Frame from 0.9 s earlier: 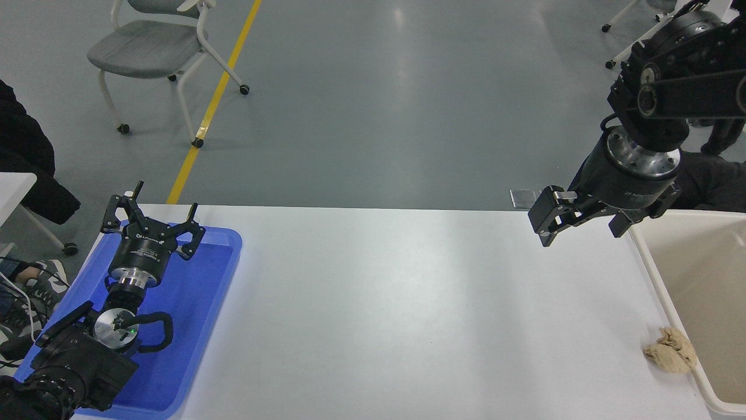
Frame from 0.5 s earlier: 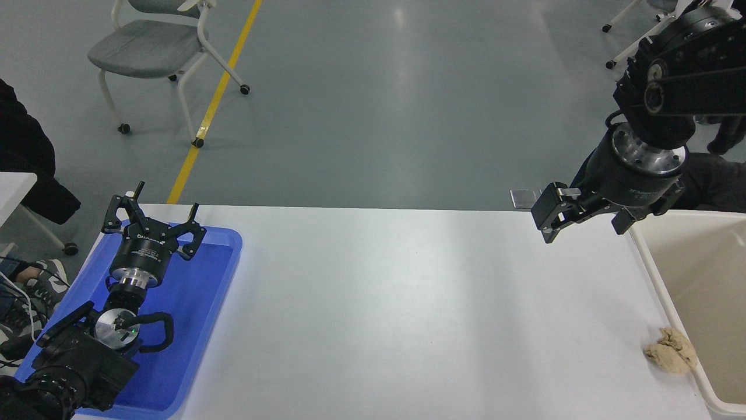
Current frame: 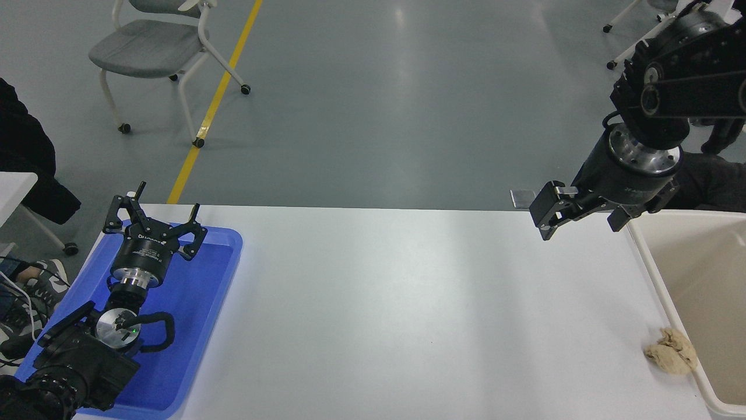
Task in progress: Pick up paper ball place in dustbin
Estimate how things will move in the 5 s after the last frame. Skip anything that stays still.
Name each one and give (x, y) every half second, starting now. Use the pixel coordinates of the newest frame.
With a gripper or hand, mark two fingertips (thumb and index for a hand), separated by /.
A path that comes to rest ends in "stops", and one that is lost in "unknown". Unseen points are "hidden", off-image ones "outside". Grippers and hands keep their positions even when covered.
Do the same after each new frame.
crumpled brown paper ball: (670, 351) (670, 351) (670, 351) (670, 351) (670, 351) (670, 351) (669, 349) (682, 327) (724, 268) (739, 219) hidden
robot's right gripper: (550, 233)/(614, 226) (626, 248)/(690, 244) (667, 295)/(727, 291) (669, 322)/(727, 324) (660, 342)/(715, 346) (655, 348)/(709, 354) (677, 352)/(677, 352) (678, 332)/(678, 332) (733, 264)/(733, 264) outside outside

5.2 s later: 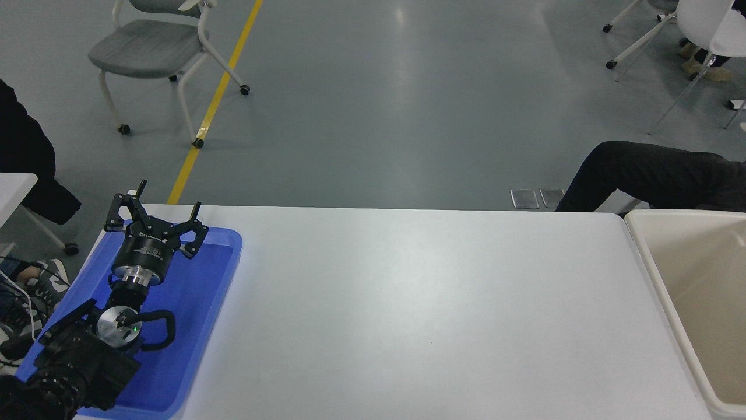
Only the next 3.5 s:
human hand: outside outside outside outside outside outside (699, 169)/(705, 178) (680, 178)/(686, 187)
robot's right gripper: outside outside (742, 283)/(742, 283) (691, 289)/outside (691, 281)/outside (655, 222)/(689, 254) (580, 157)/(566, 200) (554, 145)/(514, 178)

